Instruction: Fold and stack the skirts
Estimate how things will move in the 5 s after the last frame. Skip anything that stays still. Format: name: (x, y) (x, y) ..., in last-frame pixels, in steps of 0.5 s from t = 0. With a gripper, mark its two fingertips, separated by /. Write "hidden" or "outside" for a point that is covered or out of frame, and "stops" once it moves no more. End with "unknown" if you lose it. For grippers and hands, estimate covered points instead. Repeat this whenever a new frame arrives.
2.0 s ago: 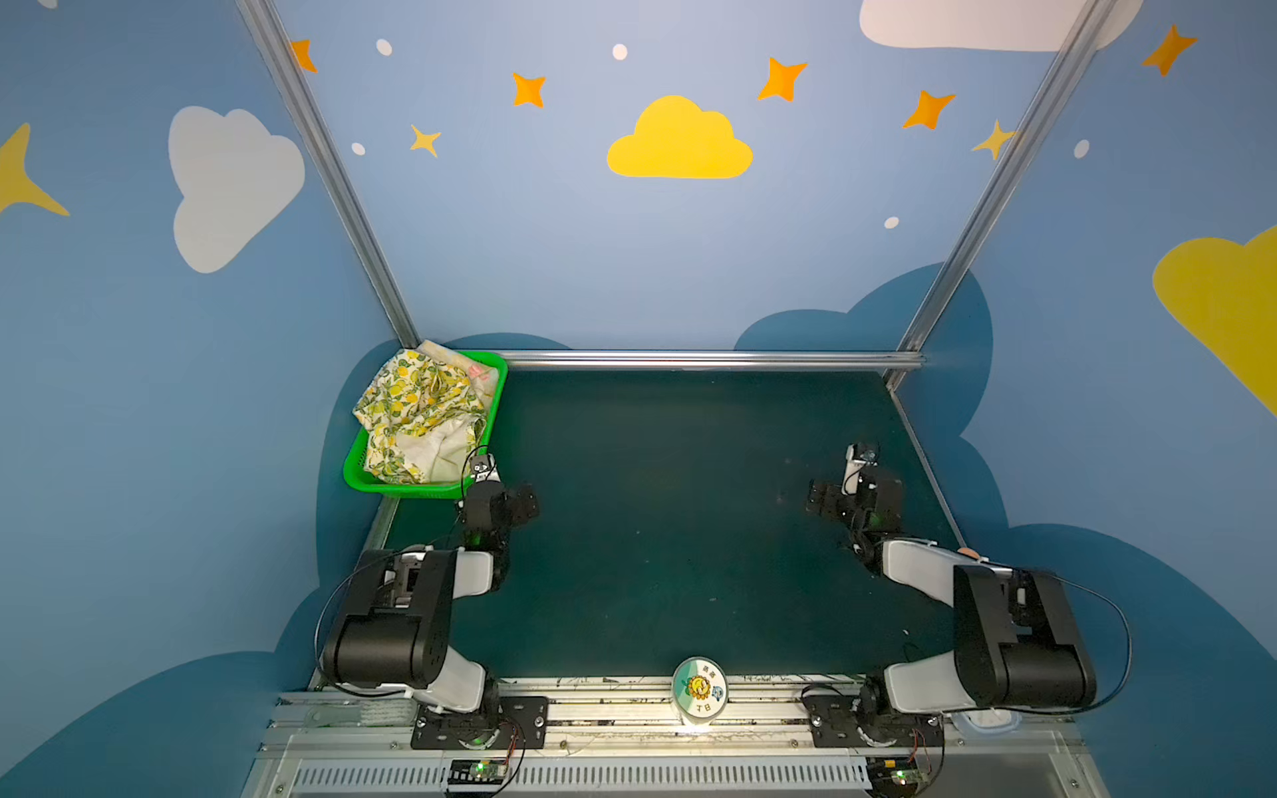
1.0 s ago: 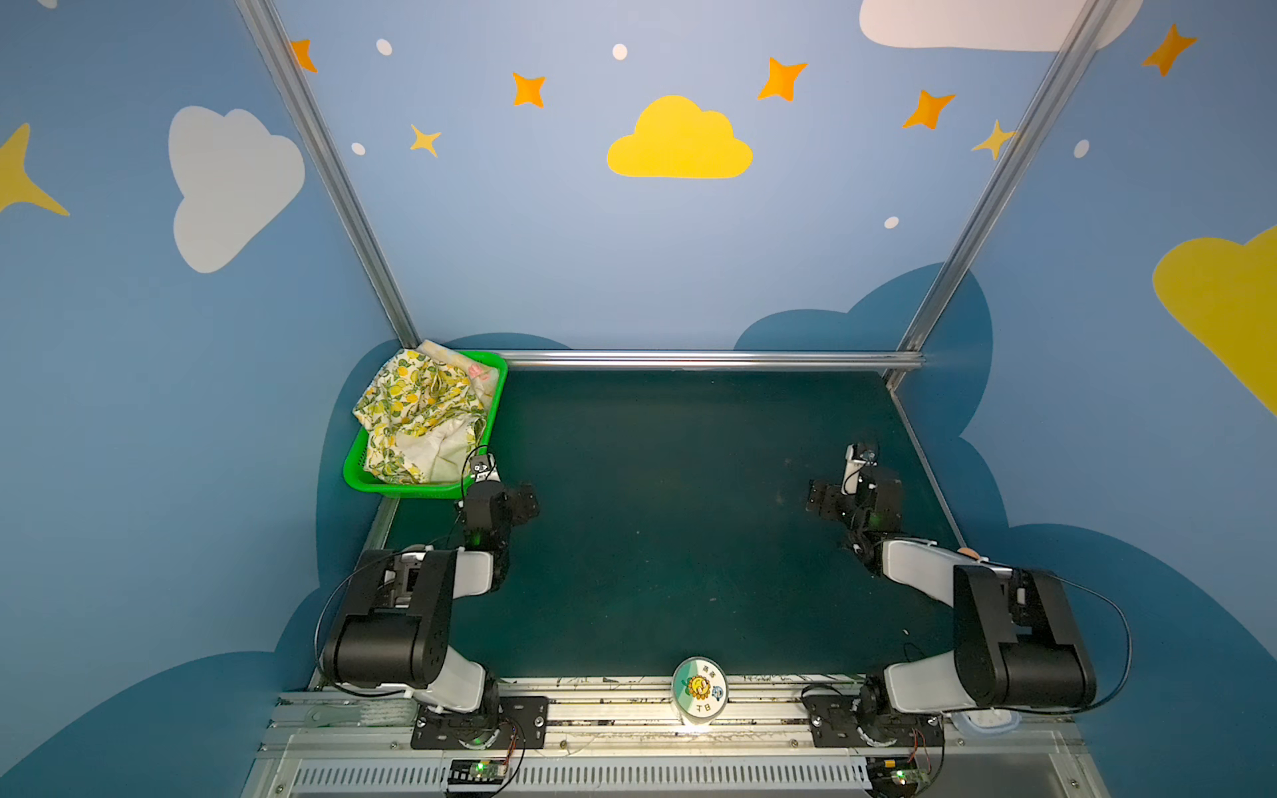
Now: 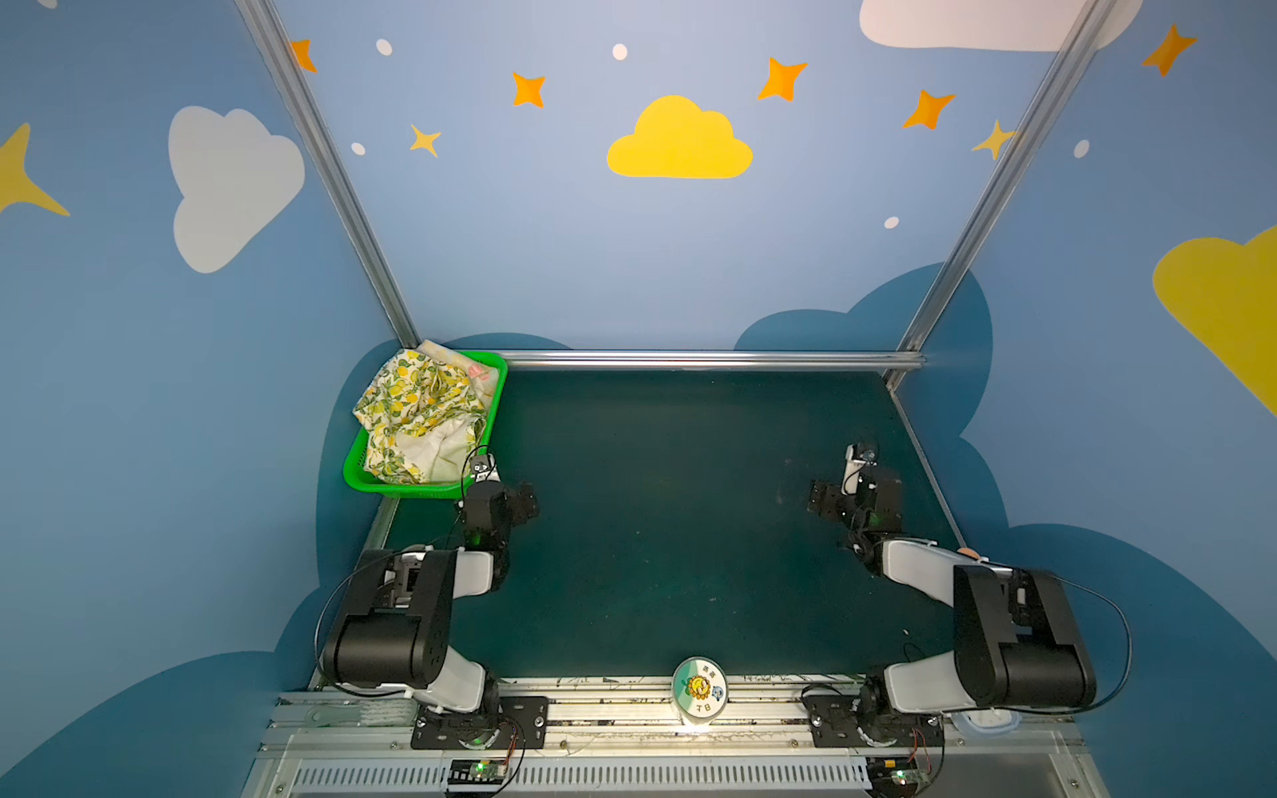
lemon-print skirt: (421, 417) (421, 417) (421, 417) (421, 417) (422, 417) (424, 417) (426, 419) (439, 401) (565, 371) (692, 431) (682, 469)
robot's left gripper: (481, 491)/(528, 485) (469, 447)/(515, 437) (417, 438)/(452, 411) (378, 448)/(410, 418) (386, 446)/(413, 418) (414, 425)/(419, 420) (423, 390)/(423, 390) (438, 286)/(438, 286) (576, 215)/(576, 215) (667, 327)/(667, 327) (604, 472)/(615, 468)
robot's right gripper: (816, 481)/(859, 487) (818, 439)/(851, 443) (788, 437)/(816, 442) (781, 431)/(808, 436) (779, 423)/(805, 428) (778, 423)/(805, 427) (775, 418)/(801, 421) (771, 397)/(794, 400) (784, 407)/(809, 408) (786, 426)/(811, 428) (764, 464)/(787, 468)

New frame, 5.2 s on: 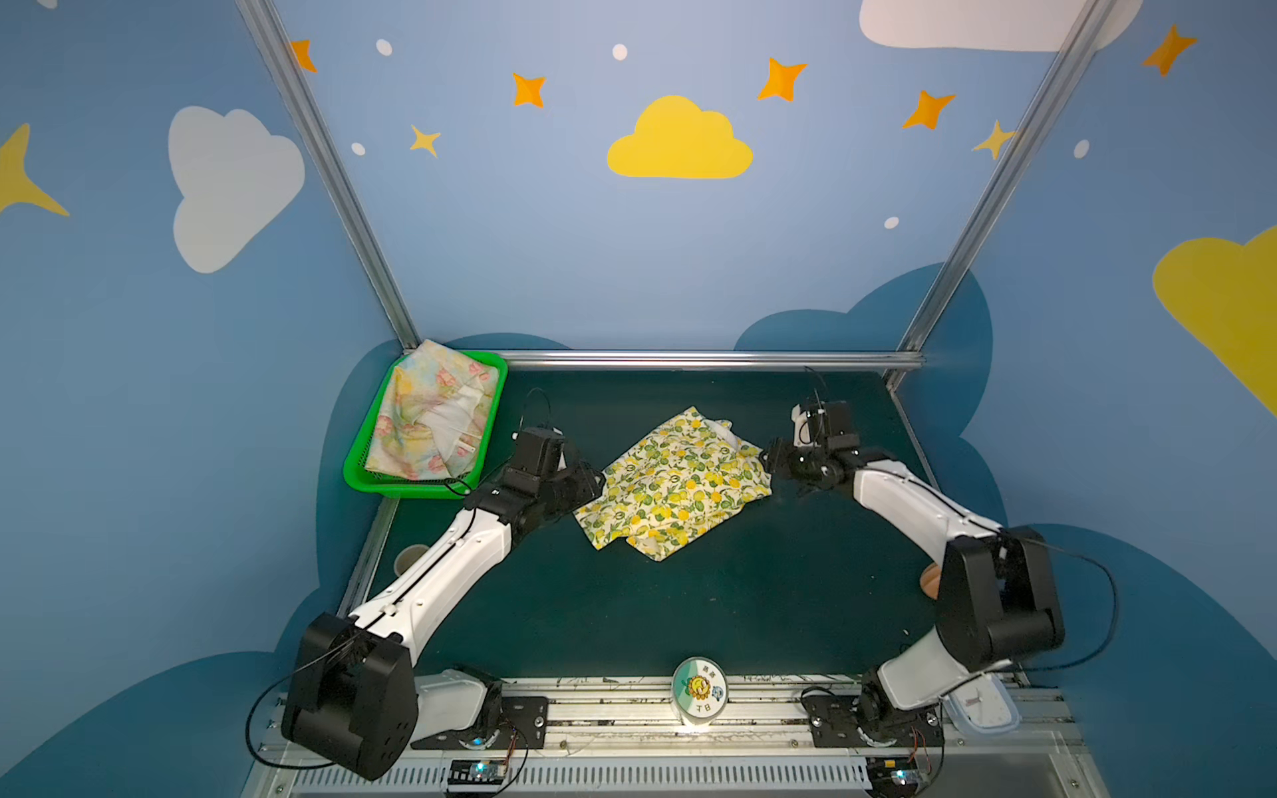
lemon-print skirt: (678, 485) (677, 485) (647, 492) (628, 498) (625, 499) (625, 499) (623, 497) (623, 497) (623, 497) (637, 489) (682, 413)
robot's left gripper: (587, 487)/(606, 480) (602, 501)/(624, 492) (608, 486)/(630, 477) (648, 457)/(675, 453) (674, 474)/(698, 475) (676, 471)/(696, 474) (674, 475)/(686, 478) (667, 482)/(678, 485) (675, 478)/(676, 478) (665, 443)/(666, 443) (617, 355)/(617, 355)
robot's right gripper: (763, 455)/(786, 462) (749, 474)/(766, 482) (710, 500)/(712, 501) (697, 504)/(718, 510) (734, 502)/(753, 511) (735, 499)/(754, 508) (733, 501)/(751, 510) (730, 504)/(748, 513) (724, 507)/(741, 515) (732, 482)/(732, 482) (780, 383)/(780, 383)

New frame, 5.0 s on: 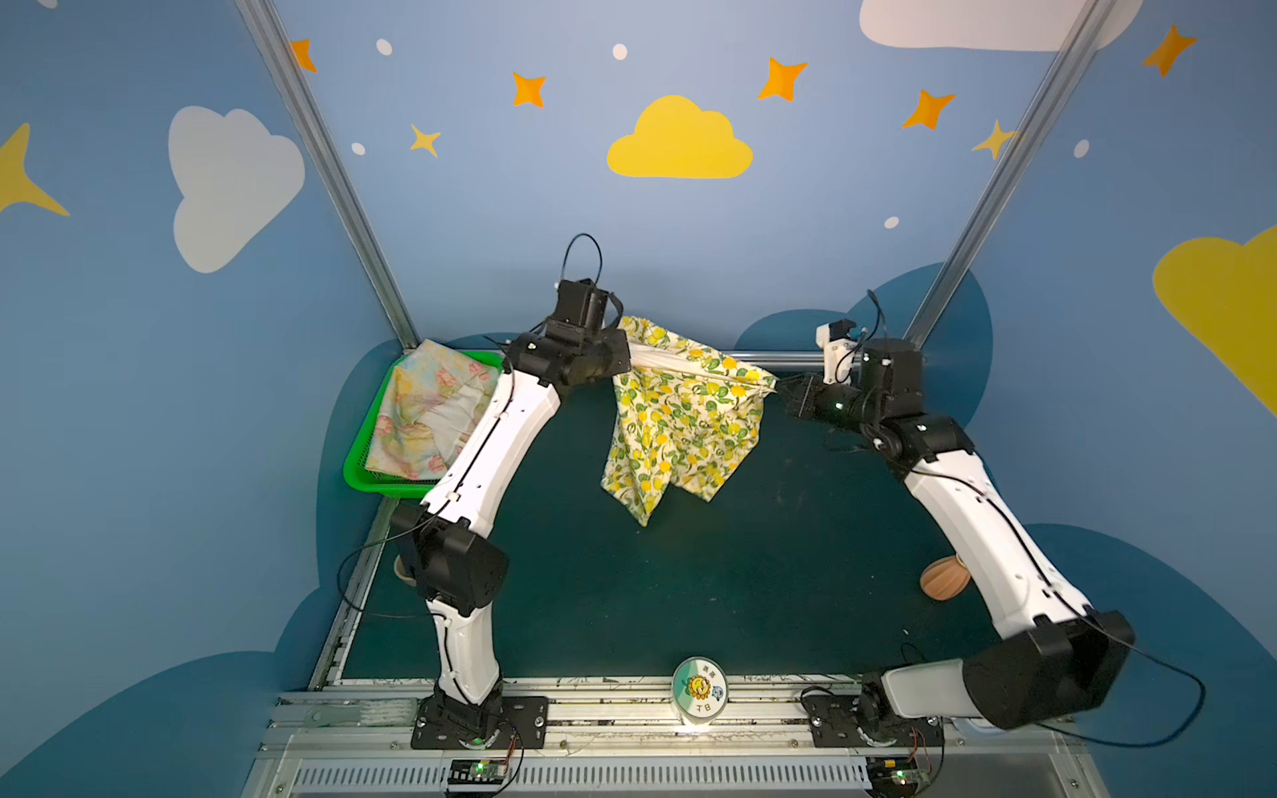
lemon-print skirt: (682, 413) (672, 417) (684, 380) (689, 422) (686, 470) (684, 481) stops
robot's left gripper: (617, 355)/(617, 355) (597, 357)/(597, 356) (616, 309)/(616, 309) (611, 440)/(611, 440) (599, 532)/(624, 529) (570, 538)/(596, 531) (577, 540)/(596, 534) (576, 530)/(598, 525) (572, 520)/(594, 515) (559, 522)/(587, 509) (577, 511)/(588, 505)
robot's right gripper: (780, 383)/(780, 383) (777, 385)/(778, 385) (792, 344)/(792, 344) (769, 456)/(769, 456) (759, 523)/(770, 525) (759, 532)/(775, 536) (752, 531)/(768, 536) (747, 528)/(763, 533) (745, 531)/(761, 537) (732, 542)/(750, 551) (729, 544)/(741, 551)

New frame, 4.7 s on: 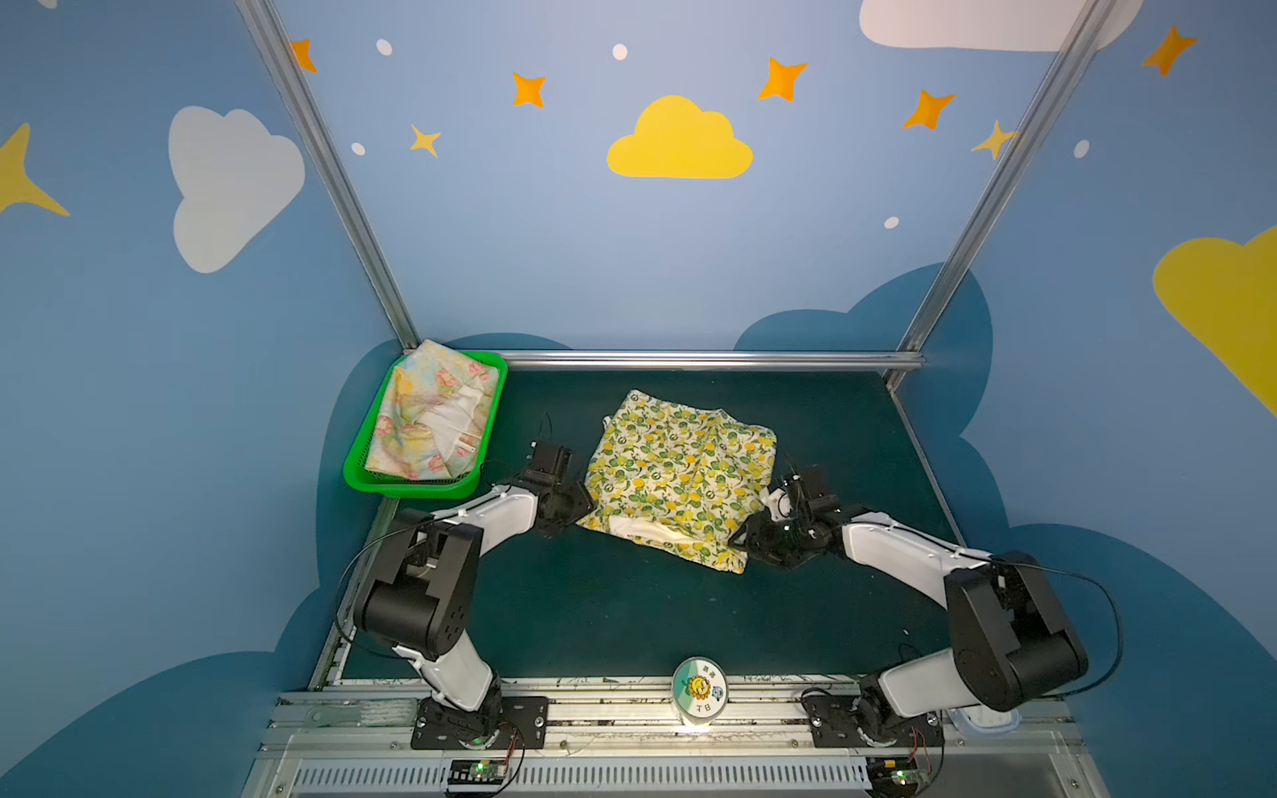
lemon-print skirt: (682, 479) (680, 479) (672, 470) (656, 447) (651, 370) (659, 436) (663, 493) (664, 493) (662, 447) (682, 409) (671, 382)
robot's left gripper: (568, 518)/(594, 505) (581, 505)/(581, 505) (550, 417)/(551, 417) (519, 387)/(519, 387) (531, 301)/(531, 301) (542, 522)/(554, 511) (567, 559)/(589, 543) (588, 560)/(600, 553) (596, 526)/(596, 526) (548, 395)/(548, 395) (552, 359)/(552, 358)
robot's right gripper: (729, 542)/(747, 552) (734, 549)/(734, 549) (764, 438)/(764, 438) (777, 420)/(777, 420) (769, 328)/(769, 328) (754, 511)/(764, 517) (754, 524)/(773, 534) (757, 543)/(775, 554) (753, 521)/(753, 521) (795, 415)/(795, 415) (781, 367)/(781, 368)

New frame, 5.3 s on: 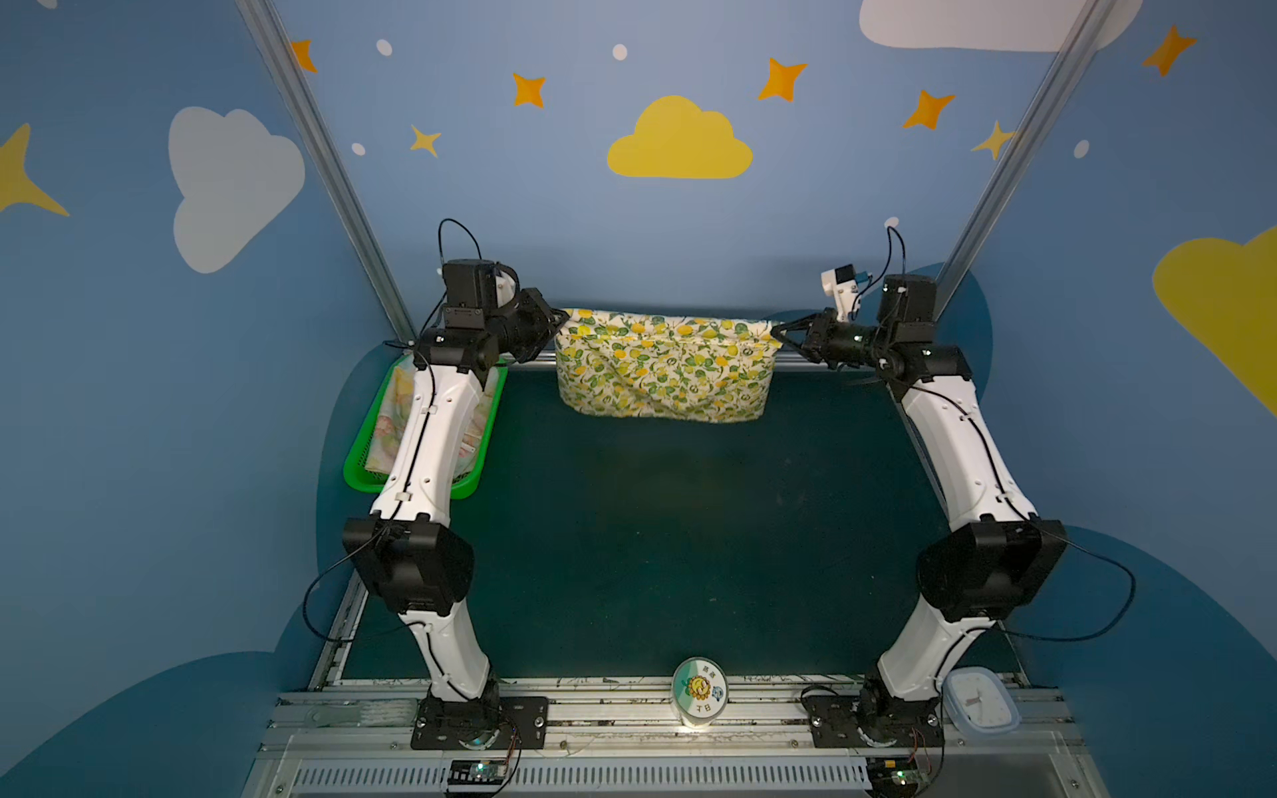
lemon-print skirt: (664, 365) (660, 442) (659, 477) (660, 480) (660, 481) (663, 481) (666, 482) (669, 483) stops
robot's left gripper: (563, 315)/(563, 315) (578, 488)/(578, 488) (574, 532)/(595, 514) (590, 510)/(597, 505) (598, 546)/(602, 544) (627, 557)/(631, 555) (626, 527)/(631, 526) (612, 543)/(614, 542) (643, 558)/(645, 558) (647, 548)/(653, 546) (543, 525)/(561, 505)
robot's right gripper: (776, 328)/(776, 328) (761, 473)/(761, 473) (765, 497)/(776, 506) (748, 495)/(748, 495) (748, 528)/(748, 528) (762, 510)/(762, 510) (773, 489)/(773, 489) (764, 508)/(764, 508) (776, 497)/(776, 497) (754, 488)/(754, 488) (705, 508)/(712, 508)

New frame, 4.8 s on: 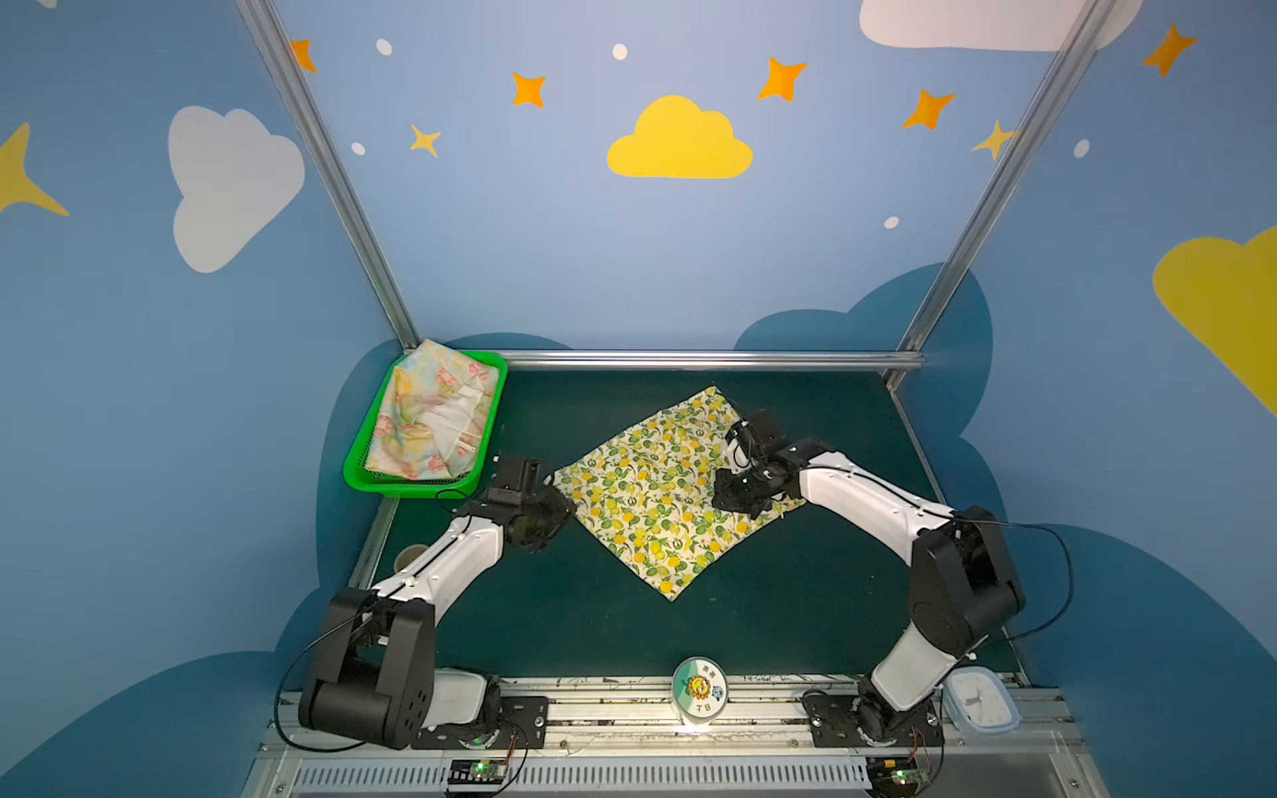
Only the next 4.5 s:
robot's left gripper: (560, 527)/(580, 509) (546, 515)/(561, 498) (547, 496)/(560, 482) (552, 485)/(561, 476) (557, 484)/(557, 484) (559, 478)/(559, 478) (559, 478)/(559, 478) (559, 478)/(559, 478) (559, 467)/(559, 467) (542, 449)/(542, 448)
robot's right gripper: (713, 502)/(717, 503) (699, 503)/(706, 504) (702, 506)/(709, 507) (704, 507)/(711, 508) (685, 535)/(701, 532) (659, 576)/(673, 564) (656, 594)/(669, 582) (657, 596)/(665, 588) (657, 591)/(657, 591) (651, 576)/(651, 576)

